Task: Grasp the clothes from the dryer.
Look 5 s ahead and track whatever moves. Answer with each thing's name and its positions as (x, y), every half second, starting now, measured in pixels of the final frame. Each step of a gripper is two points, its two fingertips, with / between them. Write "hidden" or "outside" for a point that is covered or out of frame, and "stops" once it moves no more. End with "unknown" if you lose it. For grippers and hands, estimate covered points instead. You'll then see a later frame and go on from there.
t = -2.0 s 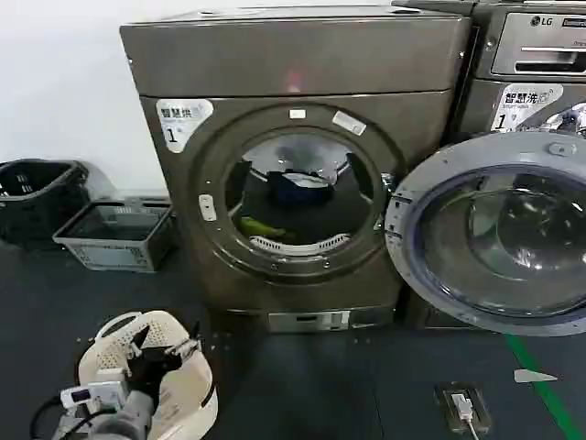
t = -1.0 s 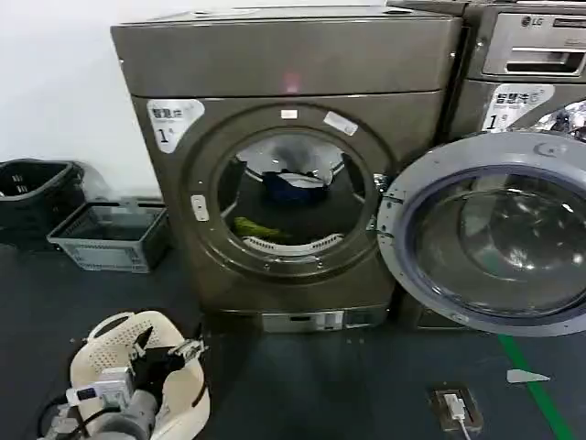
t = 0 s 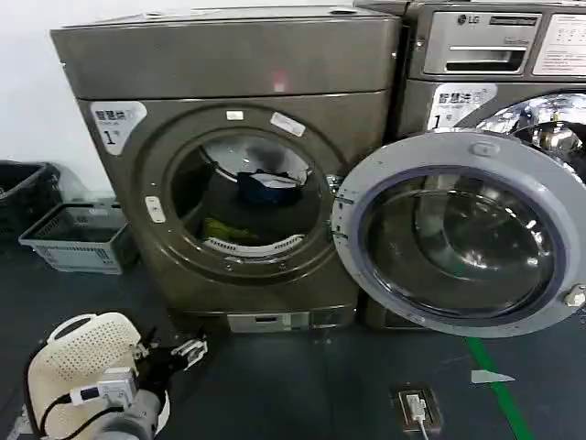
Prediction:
yellow cloth: (228, 231) (219, 232) (205, 233) (206, 235) (206, 243) (199, 253) (191, 263) (184, 276) (179, 287) (171, 302) (166, 316)

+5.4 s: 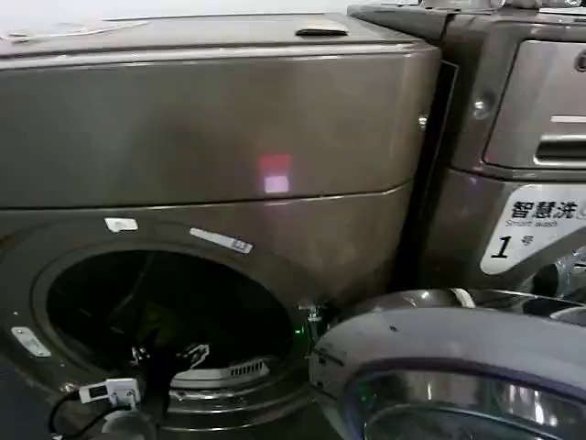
robot gripper: (157, 329)/(205, 326) (160, 312)/(207, 312) (163, 294)/(209, 297) (159, 297)/(200, 319) (166, 296)/(185, 328) (171, 297)/(172, 333) (171, 303)/(162, 338) (171, 307)/(163, 339) (169, 307)/(163, 339) (166, 308)/(164, 334) (164, 317)/(164, 323)

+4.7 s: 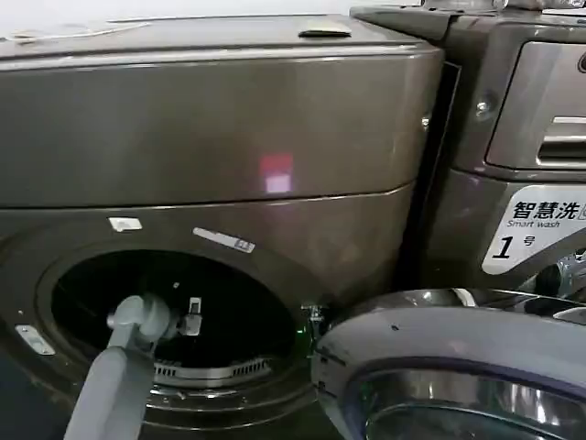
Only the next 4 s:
yellow cloth: hidden hidden hidden (234, 300) (218, 273) (217, 260) (215, 268) (213, 275) (211, 281)
robot gripper: (165, 312)/(164, 329) (164, 317)/(164, 323) (169, 315)/(169, 320) (201, 293)/(203, 298) (206, 260)/(211, 263) (205, 250)/(211, 251) (204, 256)/(210, 256) (204, 262)/(209, 261) (203, 267)/(209, 266)

